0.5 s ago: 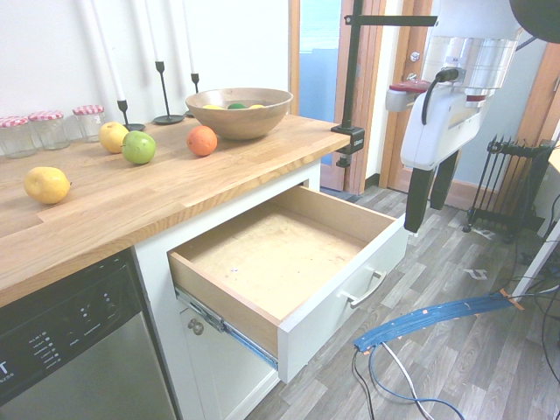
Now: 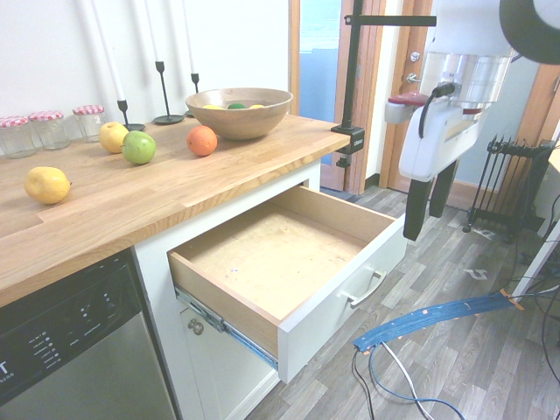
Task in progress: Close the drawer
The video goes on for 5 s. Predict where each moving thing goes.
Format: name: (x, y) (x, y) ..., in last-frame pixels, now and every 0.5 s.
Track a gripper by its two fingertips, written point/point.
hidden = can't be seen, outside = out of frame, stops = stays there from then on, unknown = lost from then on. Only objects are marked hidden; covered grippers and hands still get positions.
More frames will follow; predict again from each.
white wooden drawer: (287, 270) (287, 270) (287, 270) (287, 270) (287, 270) (287, 270) (287, 270) (287, 270) (282, 267) (269, 260) (255, 252)
gripper: (433, 210)/(412, 229) (427, 243)/(408, 263) (432, 273)/(414, 295) (433, 303)/(417, 326) (421, 309)/(405, 333) (414, 310)/(402, 328) (409, 315)/(403, 324) (401, 313)/(400, 314) (372, 306)/(372, 306) (348, 295)/(348, 295) (321, 277)/(321, 277)

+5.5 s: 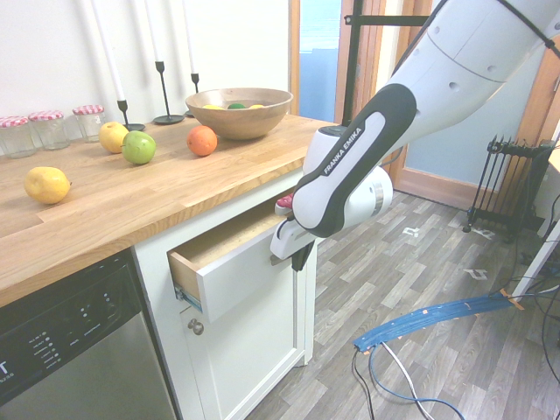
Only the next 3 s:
white wooden drawer: (245, 246) (239, 241) (235, 239) stops
gripper: (296, 263)/(296, 263) (283, 252)/(283, 252) (274, 245)/(274, 245) (261, 241)/(261, 241) (275, 243)/(275, 243) (323, 245)/(323, 245) (363, 233)/(363, 233)

